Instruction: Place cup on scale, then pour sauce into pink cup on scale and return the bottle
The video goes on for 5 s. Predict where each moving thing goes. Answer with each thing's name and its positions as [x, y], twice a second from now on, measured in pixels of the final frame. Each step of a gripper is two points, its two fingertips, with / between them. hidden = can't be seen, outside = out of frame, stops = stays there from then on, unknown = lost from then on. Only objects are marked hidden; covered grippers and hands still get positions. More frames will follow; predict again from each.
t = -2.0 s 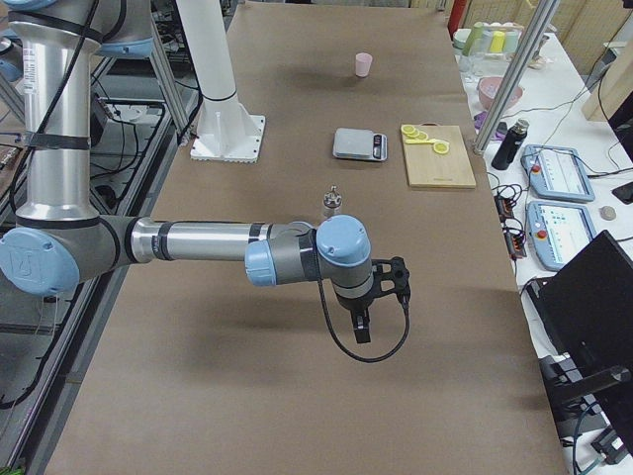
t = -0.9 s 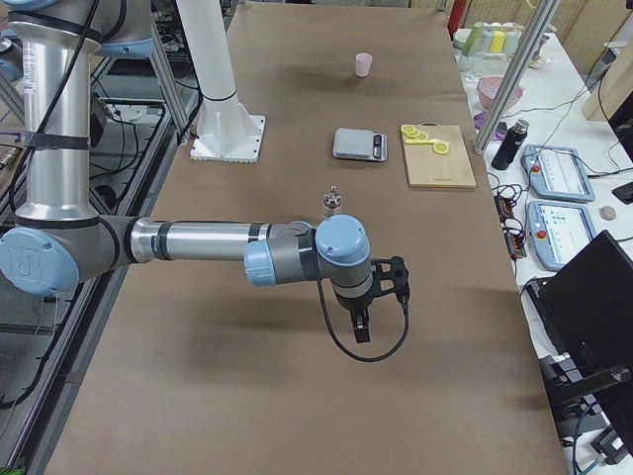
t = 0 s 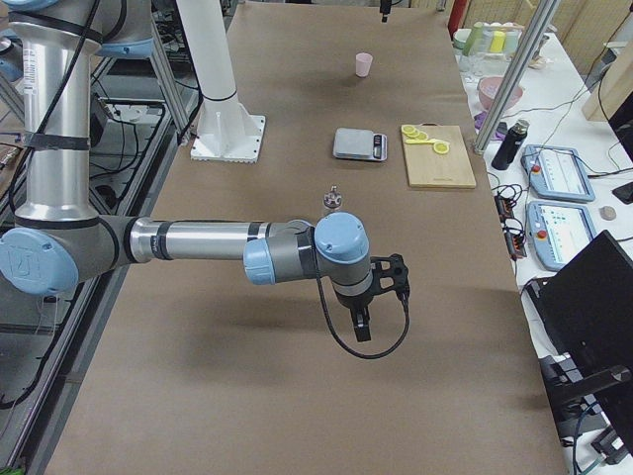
robot's left gripper: [379, 17]/[381, 26] [376, 37]/[378, 45] [375, 45]/[377, 53] [365, 40]/[367, 48] [361, 47]/[363, 55] [358, 52]/[359, 60] [357, 56]/[358, 62] [358, 61]/[359, 64] [359, 63]/[359, 64] [364, 64]/[364, 65] [369, 61]/[369, 62]
robot's right gripper: [359, 297]/[365, 334] [353, 299]/[361, 335] [349, 302]/[358, 338] [348, 297]/[357, 333] [346, 294]/[353, 331] [341, 294]/[348, 331] [326, 292]/[332, 328] [303, 286]/[313, 320] [291, 276]/[308, 304] [292, 268]/[315, 290] [306, 269]/[332, 285]

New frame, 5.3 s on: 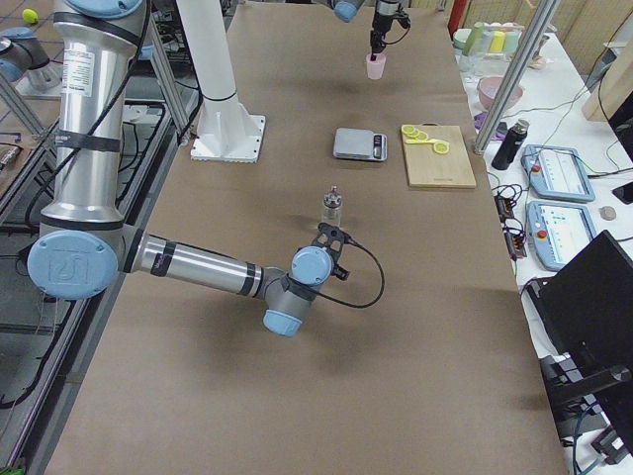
pink cup: [376, 66] [373, 81] [370, 95] [366, 109] [360, 125] [358, 130] stops
robot's left gripper: [371, 63]/[371, 64] [376, 74]/[376, 74] [372, 89]/[372, 90] [357, 107]/[358, 107] [353, 122]/[353, 122] [352, 126]/[352, 127] [353, 126]/[354, 127] [352, 127]/[353, 128] [350, 128]/[352, 130] [349, 117]/[358, 127] [353, 100]/[362, 108]
robot's right gripper: [313, 255]/[339, 269] [321, 233]/[348, 243] [322, 217]/[346, 227] [318, 214]/[342, 224] [313, 212]/[338, 223] [314, 209]/[339, 220] [318, 207]/[341, 216] [321, 207]/[338, 214] [324, 198]/[341, 206] [334, 186]/[351, 193] [348, 165]/[364, 174]

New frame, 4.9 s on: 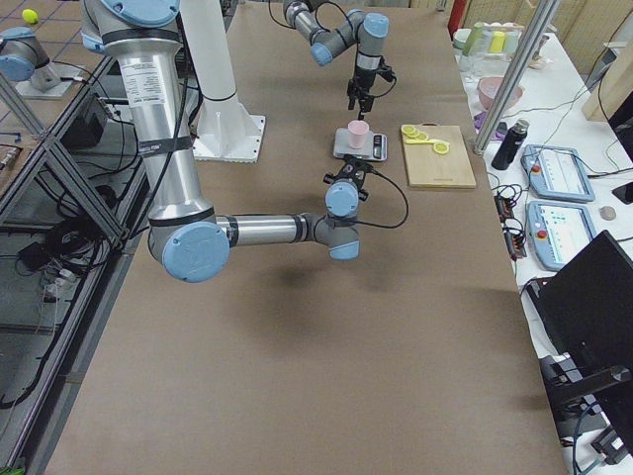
robot's left gripper: [352, 104]/[361, 113] [361, 82]/[368, 91] [366, 56]/[372, 66] [368, 36]/[372, 45] [367, 18]/[369, 28] [364, 6]/[364, 16] outside/[361, 7] outside/[354, 1] outside outside outside
robot's right gripper: [345, 169]/[361, 178] [357, 157]/[373, 165] [358, 148]/[375, 155] [350, 141]/[367, 148] [344, 146]/[360, 152] [344, 150]/[359, 155] [343, 150]/[358, 154] [343, 151]/[358, 154] stops

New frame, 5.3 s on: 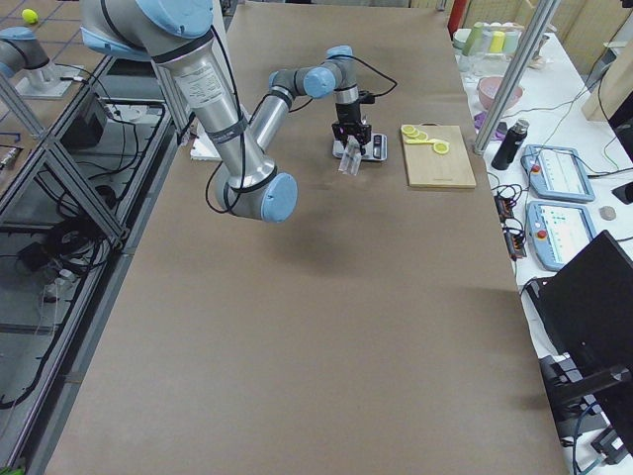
clear glass sauce bottle: [352, 154] [355, 154] [357, 153] [360, 152] [363, 150] [367, 147] [364, 148] [358, 149] [352, 151] stops
robot's right gripper: [348, 154]/[362, 156] [351, 153]/[365, 154] [353, 155]/[368, 155] [356, 153]/[371, 152] [361, 150]/[376, 148] [363, 149]/[378, 145] [361, 149]/[376, 144] [353, 152]/[367, 146] [347, 157]/[361, 151] stops

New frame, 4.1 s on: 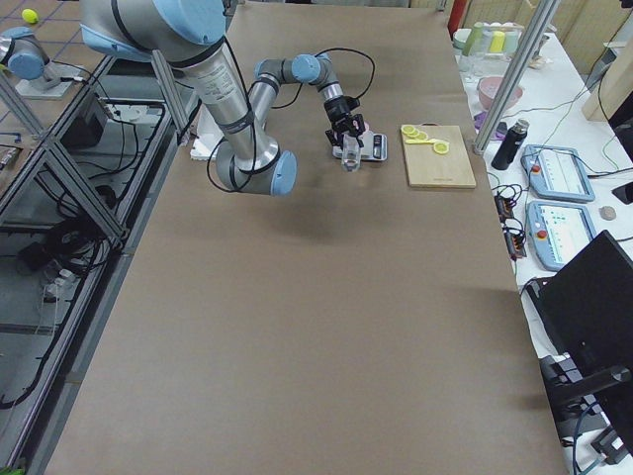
clear glass sauce bottle: [351, 151] [352, 151] [353, 151] [353, 151] [352, 151] [351, 151] [352, 158] [356, 169] [365, 191] [366, 209] [360, 220]
robot's right gripper: [347, 157]/[361, 150] [347, 157]/[362, 149] [349, 157]/[363, 149] [348, 155]/[362, 147] [344, 157]/[359, 153] [345, 150]/[360, 150] [346, 152]/[362, 154] [349, 164]/[366, 168] [357, 183]/[375, 188] [365, 205]/[384, 211] [357, 216]/[376, 221]

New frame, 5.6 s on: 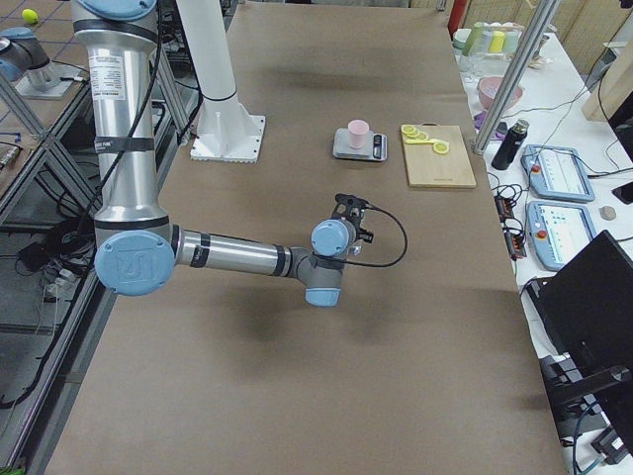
clear glass sauce bottle: [354, 233] [345, 239] [343, 241] [341, 243] [340, 245] [339, 247] [339, 247] [339, 247] hidden hidden hidden
robot's right gripper: [345, 227]/[364, 233] [337, 233]/[356, 239] [331, 236]/[350, 244] [329, 241]/[348, 249] [329, 244]/[348, 251] [329, 246]/[347, 254] [329, 246]/[347, 253] [328, 245]/[348, 253] [324, 243]/[350, 254] stops

